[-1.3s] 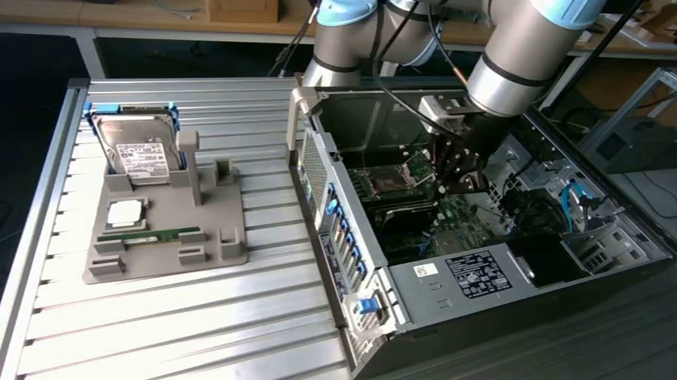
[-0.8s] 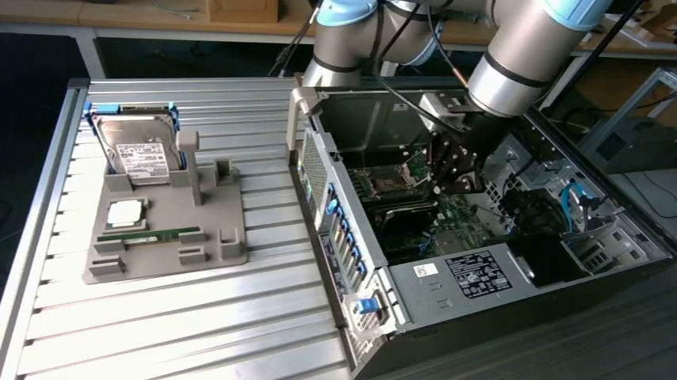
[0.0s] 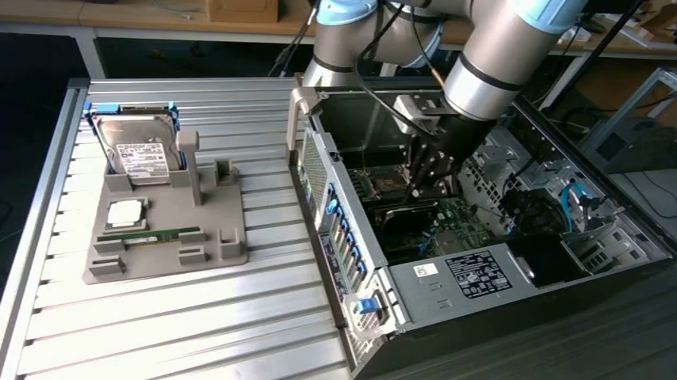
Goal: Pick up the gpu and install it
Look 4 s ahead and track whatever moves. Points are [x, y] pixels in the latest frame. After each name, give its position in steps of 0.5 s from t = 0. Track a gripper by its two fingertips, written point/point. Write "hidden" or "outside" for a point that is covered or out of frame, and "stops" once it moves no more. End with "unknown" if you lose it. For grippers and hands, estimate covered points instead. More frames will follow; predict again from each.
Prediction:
gripper: [409, 200]/[409, 200] [392, 205]/[392, 205] [385, 208]/[385, 208] [382, 210]/[382, 210] [381, 211]/[381, 211] [381, 212]/[381, 212] [385, 205]/[385, 206] [401, 201]/[401, 201] [414, 200]/[414, 200]

